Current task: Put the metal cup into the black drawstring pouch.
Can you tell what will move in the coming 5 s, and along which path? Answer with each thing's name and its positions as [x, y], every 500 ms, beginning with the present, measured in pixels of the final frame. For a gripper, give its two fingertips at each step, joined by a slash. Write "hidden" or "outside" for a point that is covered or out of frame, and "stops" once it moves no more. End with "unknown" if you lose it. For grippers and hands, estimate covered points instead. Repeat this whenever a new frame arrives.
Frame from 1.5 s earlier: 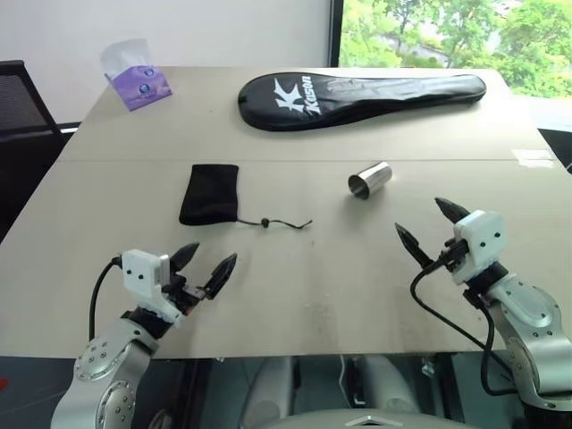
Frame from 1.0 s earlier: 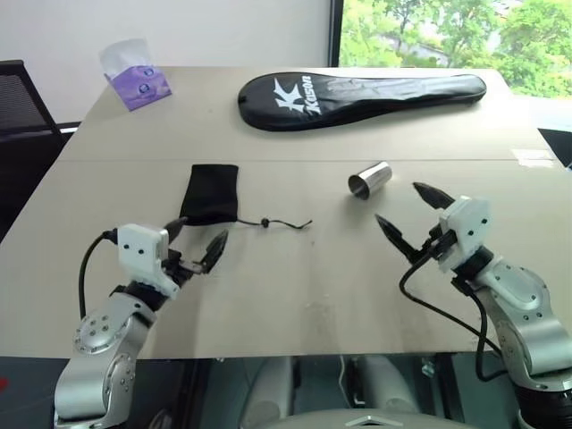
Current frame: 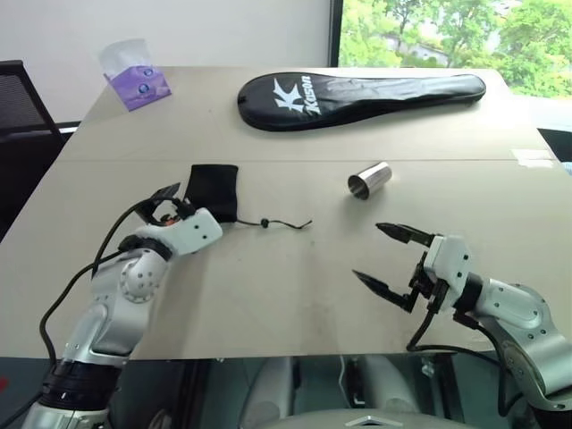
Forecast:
black drawstring pouch: [211, 194] [225, 193] [238, 192] [258, 189] [276, 186] [294, 183] [292, 179] [287, 173] [287, 164] [287, 155] [279, 152]
metal cup: [370, 180] hidden hidden hidden hidden [316, 207] [306, 205] hidden hidden hidden hidden
left gripper: [180, 183]/[208, 217] [201, 186]/[225, 212] [222, 189]/[241, 206] [250, 188]/[265, 198] [276, 185]/[283, 193] [302, 181]/[302, 188] [309, 183]/[307, 190] [310, 182]/[309, 189] [314, 176]/[315, 183] [315, 168]/[317, 174] [313, 157]/[315, 164]
right gripper: [352, 270]/[375, 224] [357, 238]/[380, 205] [362, 207]/[384, 187] [366, 181]/[387, 172] [339, 196]/[357, 185] [312, 211]/[327, 198] [295, 205]/[309, 193] [284, 194]/[297, 184] [288, 184]/[300, 176] [291, 178]/[302, 170] [283, 172]/[294, 162]

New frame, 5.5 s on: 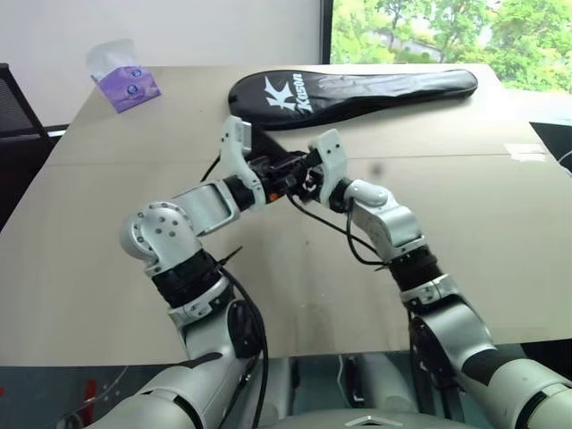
black drawstring pouch: [271, 159] [271, 172] [260, 174] [257, 190] [242, 204] [309, 189] [312, 188] [314, 189] [326, 184] [324, 184] [326, 179]
metal cup: hidden [286, 175] [267, 181] [261, 197] [251, 209] hidden hidden hidden hidden hidden hidden
left gripper: [302, 156]/[304, 162] [285, 149]/[287, 155] [258, 155]/[260, 158] [253, 170]/[255, 173] [242, 184]/[244, 188] [249, 167]/[254, 169] [295, 114]/[313, 125] [313, 89]/[333, 105] [315, 107]/[326, 114] [320, 101]/[339, 113] [318, 107]/[332, 115]
right gripper: [276, 173]/[287, 161] [295, 181]/[324, 148] [302, 204]/[328, 178] [272, 217]/[286, 194] [300, 191]/[304, 188] [339, 81]/[342, 76] [323, 84]/[327, 78] [316, 83]/[319, 77] [316, 63]/[320, 56] [317, 67]/[321, 60] [340, 38]/[344, 32]

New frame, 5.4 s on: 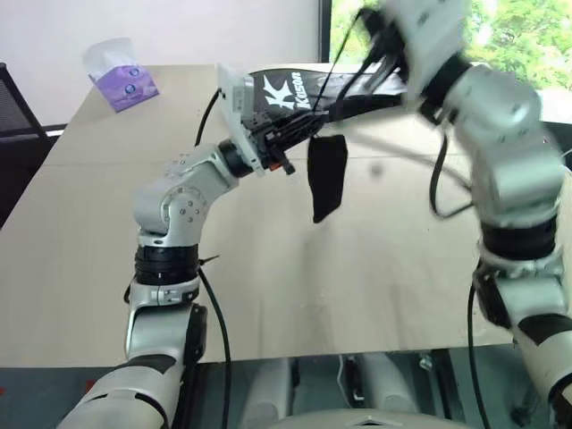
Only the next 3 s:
black drawstring pouch: [327, 175] [286, 162] [287, 182] [248, 209] [246, 212] [257, 208] [267, 205]
left gripper: [316, 112]/[326, 116] [293, 119]/[302, 126] [300, 166]/[319, 177] [227, 215]/[257, 227] [227, 222]/[256, 236] [251, 219]/[276, 236] [274, 216]/[296, 236]
right gripper: [358, 14]/[363, 9] [425, 71]/[429, 66] [433, 189]/[450, 179] [418, 245]/[448, 221] [404, 252]/[436, 225] [391, 251]/[423, 224] [379, 249]/[409, 223]

